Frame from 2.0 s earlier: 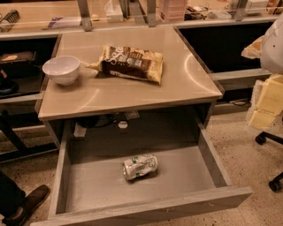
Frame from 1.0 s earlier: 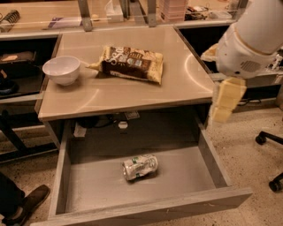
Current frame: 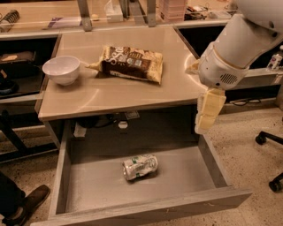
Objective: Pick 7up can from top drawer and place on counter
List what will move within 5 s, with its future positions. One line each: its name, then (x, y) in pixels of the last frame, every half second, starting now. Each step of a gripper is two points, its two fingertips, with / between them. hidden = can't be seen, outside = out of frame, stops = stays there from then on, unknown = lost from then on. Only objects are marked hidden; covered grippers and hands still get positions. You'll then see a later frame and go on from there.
robot gripper with yellow fingers: (199, 132)/(186, 71) (187, 142)/(176, 83) (175, 152)/(166, 95) (163, 163)/(157, 106) (154, 173)/(150, 116) (148, 180)/(146, 125) (144, 185)/(142, 132) (141, 187)/(139, 136) (140, 190)/(138, 139) (139, 191)/(138, 143) (138, 189)/(137, 147)

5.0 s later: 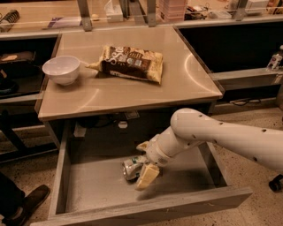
silver and green 7up can: (140, 167) (139, 170) (138, 171) (142, 171) (154, 164) (171, 151) (190, 131) (199, 113) (197, 108) (197, 88) (192, 75)
robot gripper with yellow fingers: (138, 189)/(137, 147) (135, 181)/(136, 155) (134, 178)/(135, 158) (138, 178)/(140, 159) (149, 171)/(152, 153) (165, 158)/(169, 141) (183, 138)/(188, 122) (190, 119)/(195, 105) (189, 113)/(194, 99) (187, 91)/(194, 80) (184, 78)/(191, 67)

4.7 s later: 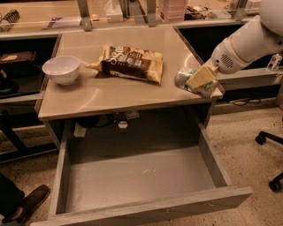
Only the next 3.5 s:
silver and green 7up can: (195, 82) (190, 72) (187, 67) (186, 65) (187, 68) (187, 68) (189, 68) (191, 69)
robot gripper with yellow fingers: (187, 85)/(194, 74) (182, 75)/(189, 64) (179, 69)/(186, 59) (178, 68)/(185, 58) (180, 70)/(187, 61) (180, 70)/(187, 61) (180, 70)/(189, 60) (178, 72)/(195, 58)

